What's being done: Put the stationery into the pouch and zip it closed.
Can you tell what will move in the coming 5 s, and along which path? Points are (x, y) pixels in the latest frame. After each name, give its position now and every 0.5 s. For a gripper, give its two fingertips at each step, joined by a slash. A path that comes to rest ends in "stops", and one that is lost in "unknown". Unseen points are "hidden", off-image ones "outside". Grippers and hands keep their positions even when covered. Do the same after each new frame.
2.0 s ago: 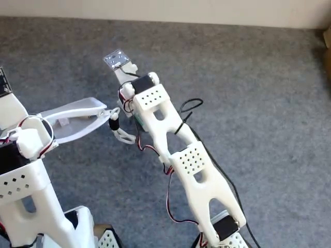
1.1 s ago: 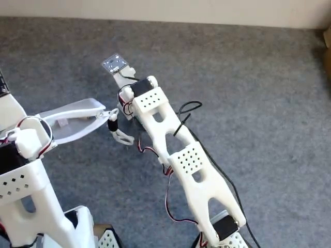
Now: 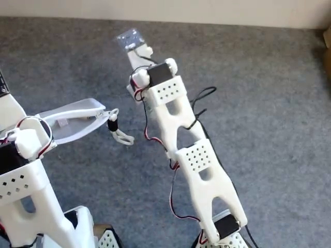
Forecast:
translucent zipper pouch: (71, 121) (71, 121) (71, 121) (89, 121) (100, 122) (102, 122) (103, 122) (105, 121) stops
green and white glue stick: (147, 103) (152, 92) (154, 112) (147, 110) (131, 110) (111, 110) (95, 110) (96, 107) (103, 115) (110, 125) (114, 125)
left gripper: (49, 122)/(52, 126) (49, 122)/(52, 126) (49, 122)/(52, 126) (65, 120)/(67, 124) (75, 120)/(76, 124) (77, 120)/(78, 125) (78, 120)/(79, 124) (80, 119)/(81, 123) stops
right gripper: (141, 102)/(151, 98) (145, 90)/(156, 86) (145, 107)/(156, 102) (138, 105)/(151, 99) (120, 108)/(135, 100) (98, 110)/(115, 101) (83, 109)/(100, 99) (84, 104)/(99, 94) (90, 110)/(104, 97) (96, 114)/(115, 94) (103, 118)/(121, 98)

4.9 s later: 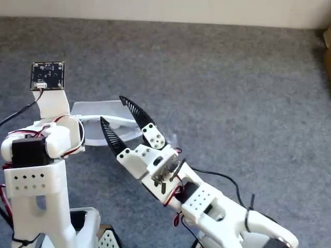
right gripper: (101, 116)/(119, 96) (109, 127)/(126, 106) (134, 144)/(151, 123) (143, 143)/(162, 127) (141, 140)/(160, 123) (141, 139)/(158, 124) (142, 139)/(154, 132) (140, 139)/(151, 131) (141, 142)/(152, 133) (142, 145)/(153, 136) (143, 147)/(154, 138)

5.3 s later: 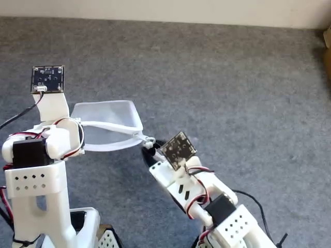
translucent zipper pouch: (107, 126) (110, 124) (124, 119) (150, 118) (173, 125) (180, 119) (182, 117) (185, 116) (187, 114) (187, 112) (188, 110)
green and white glue stick: (113, 128) hidden (126, 119) (141, 106) hidden (163, 105) (163, 104) (164, 104) stops
left gripper: (81, 123)/(82, 127) (92, 120)/(93, 124) (125, 118)/(126, 122) (161, 120)/(163, 123) (166, 120)/(173, 127) (138, 111)/(159, 133) (148, 114)/(168, 139) (158, 117)/(177, 145) (166, 120)/(184, 147) (171, 121)/(186, 143) (177, 123)/(189, 140)
right gripper: (143, 147)/(154, 140) (140, 162)/(151, 152) (135, 171)/(146, 160) (135, 172)/(147, 162) (139, 172)/(150, 162) (154, 165)/(165, 156) (164, 160)/(176, 152) (173, 155)/(186, 147) (182, 149)/(195, 141) (189, 142)/(201, 135) (195, 135)/(207, 128)

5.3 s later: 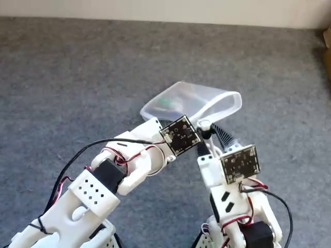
translucent zipper pouch: (189, 109) (189, 108) (188, 108) (188, 107) (188, 107) (186, 108) (184, 109) (174, 116) (166, 123) (151, 130) (138, 134)
green and white glue stick: (167, 103) (167, 103) (166, 103) (166, 103) (166, 104) (164, 106) (162, 110) (156, 115) hidden hidden hidden
left gripper: (180, 124)/(190, 137) (180, 123)/(190, 136) (180, 123)/(189, 135) (181, 123)/(189, 132) (186, 123)/(191, 128) (185, 123)/(189, 127) (180, 125)/(183, 128) (166, 131)/(170, 135) (157, 137)/(161, 140) (140, 144)/(145, 148) (123, 144)/(128, 149)
right gripper: (199, 131)/(211, 124) (204, 121)/(218, 116) (210, 116)/(224, 112) (207, 116)/(221, 112) (205, 117)/(219, 112) (203, 117)/(218, 113) (202, 117)/(216, 113) (199, 118)/(213, 113) (199, 119)/(213, 113) (199, 119)/(213, 113) (197, 121)/(210, 113)

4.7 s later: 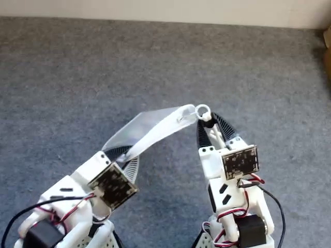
translucent zipper pouch: (145, 133) (136, 134) (128, 127) (107, 103) (114, 103) (117, 106) (110, 121) (143, 155) (147, 161) stops
left gripper: (133, 146)/(139, 151) (118, 143)/(124, 148) (110, 137)/(116, 142) (92, 118)/(100, 122) (101, 115)/(111, 119) (106, 113)/(119, 117) (95, 117)/(113, 121) (75, 123)/(101, 129) (73, 126)/(80, 128) (84, 138)/(87, 139) (98, 152)/(101, 154)
right gripper: (199, 119)/(213, 113) (196, 121)/(209, 113) (198, 120)/(215, 112) (212, 114)/(244, 107) (212, 114)/(244, 107) (212, 114)/(244, 107) (212, 114)/(244, 107) (212, 114)/(244, 107) (214, 118)/(233, 114) (211, 135)/(221, 132) (206, 155)/(211, 153)

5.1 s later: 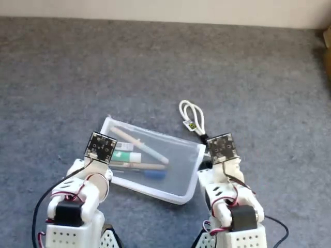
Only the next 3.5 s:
left gripper: (101, 155)/(104, 157) (104, 158)/(107, 159) (104, 159)/(107, 161) stops
right gripper: (205, 159)/(209, 157) (202, 168)/(205, 167) (202, 172)/(205, 170) stops

